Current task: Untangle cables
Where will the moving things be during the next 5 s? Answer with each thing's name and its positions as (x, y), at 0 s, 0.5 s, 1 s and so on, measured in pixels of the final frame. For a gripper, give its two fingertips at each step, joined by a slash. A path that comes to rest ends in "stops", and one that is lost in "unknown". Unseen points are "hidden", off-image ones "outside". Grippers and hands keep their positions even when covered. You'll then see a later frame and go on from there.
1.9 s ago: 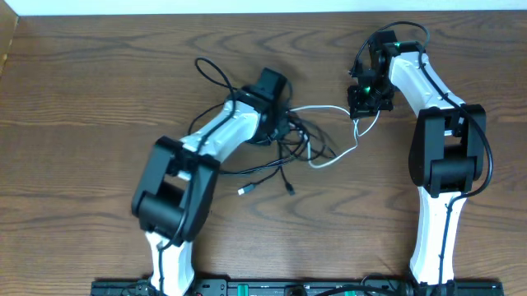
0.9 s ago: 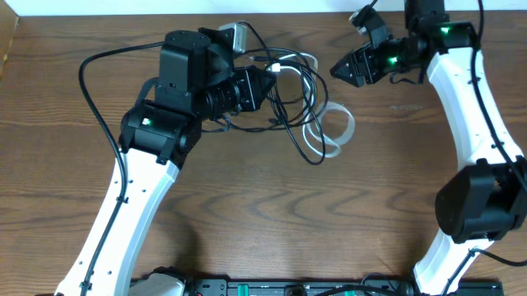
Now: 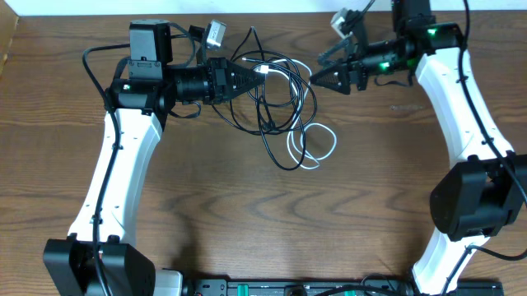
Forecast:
black cable: (268, 99) (265, 99) (262, 99) (259, 99) (259, 90) (258, 85) (254, 101) (249, 111) (240, 109) (260, 99) (279, 97)
white cable: (305, 123) (321, 124) (336, 125) (352, 126) (323, 115) (305, 109) (306, 114) (309, 116) (306, 110) (306, 109) (314, 116)
robot's left gripper: (260, 78)/(261, 78) (266, 81)/(267, 80) (263, 79)/(264, 78) (255, 75)/(256, 75) (257, 76)/(258, 75) (251, 53)/(251, 51) (240, 73)/(240, 71) (240, 74)/(240, 73) (227, 70)/(227, 68) (244, 65)/(245, 64) (273, 78)/(273, 78)
robot's right gripper: (311, 79)/(317, 63) (291, 72)/(296, 57) (373, 65)/(373, 65) (457, 104)/(457, 104) (415, 89)/(439, 97) (330, 97)/(345, 86) (320, 89)/(326, 74) (298, 100)/(300, 97) (361, 95)/(361, 95) (355, 91)/(362, 90) (302, 88)/(311, 72)

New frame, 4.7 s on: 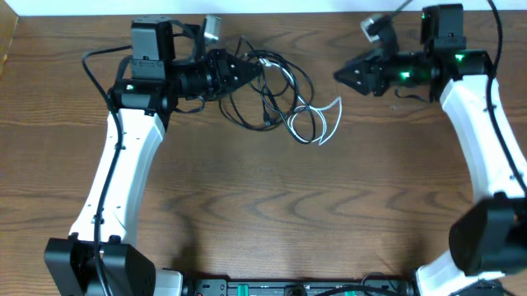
black cable: (268, 95) (282, 99) (273, 108) (254, 107) (263, 110) (264, 111) (263, 112) (262, 113) (265, 112) (269, 110) (281, 109)
white cable: (306, 109) (316, 118) (313, 116) (304, 125) (307, 127) (307, 129) (306, 129) (305, 129) (307, 127) (311, 123) (314, 125)
robot's left gripper: (260, 71)/(260, 70) (273, 78)/(273, 78) (272, 78)/(273, 78) (257, 73)/(258, 73) (261, 75)/(261, 75) (272, 80)/(273, 80) (270, 78)/(271, 78) (270, 78)/(271, 78) (270, 79)/(270, 78) (270, 80)/(270, 80) (250, 77)/(251, 76)
robot's right gripper: (330, 74)/(339, 65) (303, 85)/(308, 77) (344, 84)/(344, 84) (371, 81)/(381, 80) (307, 98)/(318, 82) (324, 86)/(324, 86) (316, 93)/(330, 88) (306, 95)/(318, 87) (304, 91)/(318, 80) (314, 88)/(332, 86) (339, 97)/(354, 99)

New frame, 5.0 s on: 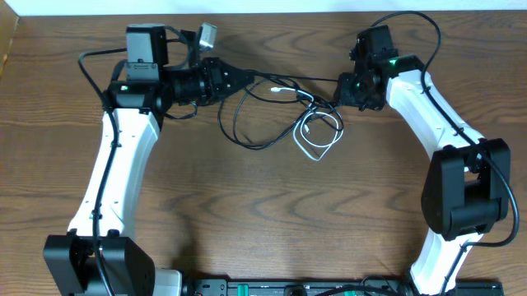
black cable: (282, 109) (303, 117) (315, 116) (325, 114) (326, 113) (326, 113) (322, 117) (307, 121) (284, 113) (257, 92) (249, 84)
white cable: (314, 125) (326, 128) (331, 127) (335, 126) (335, 126) (335, 126) (327, 130) (305, 139) (283, 142) (273, 138) (268, 132)
robot's left gripper: (248, 76)/(249, 76) (208, 67)/(209, 67) (200, 62)/(200, 61) (253, 80)/(255, 79) (292, 96)/(311, 99) (311, 116)/(330, 121) (315, 127)/(317, 127) (319, 98)/(320, 99) (303, 58)/(305, 58) outside outside
robot's right gripper: (338, 97)/(353, 100) (366, 111)/(380, 116) (386, 122)/(399, 125) (377, 102)/(393, 103) (380, 94)/(401, 95) (380, 95)/(402, 96) (380, 96)/(403, 96) (348, 97)/(371, 94) (339, 97)/(362, 93) (337, 96)/(360, 92) (318, 95)/(339, 89)

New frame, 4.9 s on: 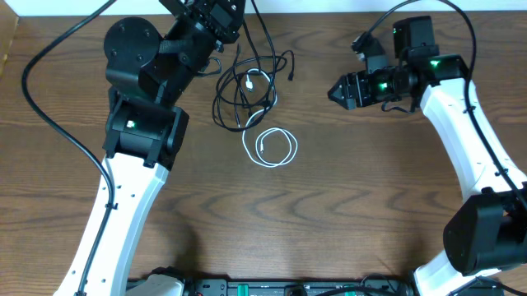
black cable: (249, 84) (249, 84) (249, 86) (245, 87) (295, 86) (310, 93) (313, 114) (316, 132) (317, 136) (324, 126) (323, 121)
white cable: (268, 132) (265, 133) (265, 135) (267, 133) (317, 132) (344, 130) (361, 135) (365, 141) (366, 142) (360, 130) (351, 124)
robot's left gripper: outside outside outside outside outside (121, 28)/(122, 27) (144, 88)/(145, 87) (198, 110)/(214, 105) (210, 109)/(238, 104) (213, 105)/(241, 101) (218, 103)/(246, 99)
robot's right gripper: (328, 94)/(350, 89) (284, 96)/(300, 87) (266, 98)/(280, 90) (284, 100)/(292, 100) (353, 106)/(353, 106) (393, 118)/(393, 118) (411, 125)/(411, 125) (377, 122)/(396, 123) (332, 113)/(347, 106) (333, 101)/(333, 101) (346, 76)/(346, 76)

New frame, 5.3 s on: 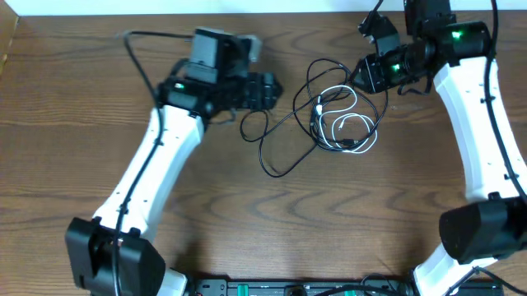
black cable: (321, 120) (321, 121) (317, 127) (307, 138) (302, 148) (299, 152) (296, 152) (296, 151) (300, 152) (308, 150) (315, 148)
white cable: (346, 122) (346, 122) (344, 125) (340, 130) (337, 133) (336, 134) (333, 133) (332, 133) (334, 130) (338, 128) (342, 126)
robot's left gripper: (252, 88)/(280, 90) (300, 106)/(325, 109) (310, 119)/(311, 120) (307, 119)/(308, 119) (290, 120)/(291, 120) (281, 137)/(282, 137) (274, 135)/(276, 135) (271, 134)/(272, 133) (283, 126)/(294, 125) (272, 97)/(290, 98) (286, 95)/(304, 97)
robot's right gripper: (351, 81)/(360, 78) (361, 76)/(382, 72) (353, 77)/(369, 73) (324, 93)/(339, 80) (308, 98)/(323, 95) (297, 112)/(314, 113) (295, 114)/(305, 115) (287, 120)/(290, 121) (301, 116)/(301, 116) (304, 123)/(304, 123) (315, 116)/(315, 116)

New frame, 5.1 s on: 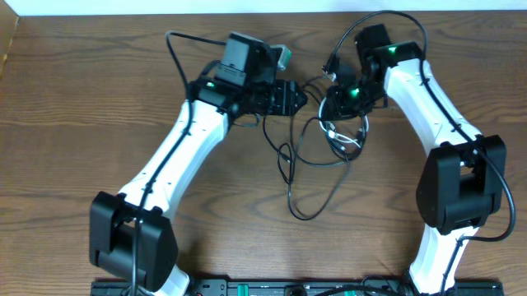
black cable: (316, 148) (330, 148) (331, 149) (322, 151) (315, 148) (318, 148) (322, 142) (326, 140) (320, 141) stops
white cable: (343, 126) (357, 134) (360, 136) (347, 129) (336, 125) (336, 123) (336, 116) (334, 114) (326, 105) (332, 107) (338, 109)
robot's left gripper: (287, 98)/(306, 99) (282, 103)/(302, 102) (282, 103)/(302, 101) (293, 100)/(314, 99) (302, 104)/(322, 104) (315, 110)/(327, 110) (314, 110)/(315, 110) (307, 109)/(309, 109) (250, 38)/(252, 38) (202, 26)/(204, 26) (238, 61)/(240, 60)
robot's right gripper: (321, 118)/(321, 118) (345, 119)/(359, 120) (341, 129)/(342, 129) (321, 121)/(321, 121) (317, 116)/(317, 116) (323, 116)/(323, 116) (321, 112)/(321, 112) (331, 100)/(331, 100) (343, 117)/(343, 117) (331, 123)/(349, 122) (334, 96)/(355, 95)

